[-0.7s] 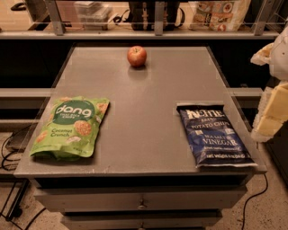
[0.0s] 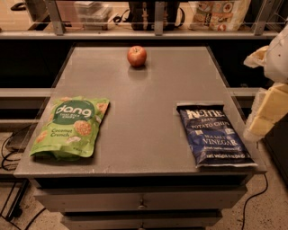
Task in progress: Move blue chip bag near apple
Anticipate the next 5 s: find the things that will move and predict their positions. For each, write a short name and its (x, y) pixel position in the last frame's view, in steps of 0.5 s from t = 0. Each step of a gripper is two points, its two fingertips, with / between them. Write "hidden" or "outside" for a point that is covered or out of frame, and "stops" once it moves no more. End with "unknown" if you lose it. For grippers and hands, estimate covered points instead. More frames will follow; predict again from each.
blue chip bag: (213, 136) (213, 136) (213, 136) (214, 137) (216, 137) (218, 135) (218, 121) (211, 90) (205, 79) (194, 77) (180, 74)
robot gripper: (250, 137)/(246, 62) (225, 147)/(220, 82) (210, 158)/(208, 98) (203, 165)/(204, 110) (203, 157)/(205, 116) (206, 142)/(208, 116) (206, 124)/(208, 104) (199, 94)/(203, 72) (194, 84)/(198, 62) (184, 82)/(188, 61) (171, 78)/(174, 60)

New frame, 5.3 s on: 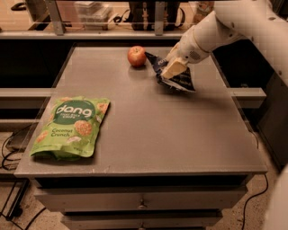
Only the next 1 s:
blue chip bag: (172, 73) (168, 72) (168, 69)
robot gripper: (163, 75)/(167, 59) (160, 74)/(162, 60) (159, 71)/(162, 58)

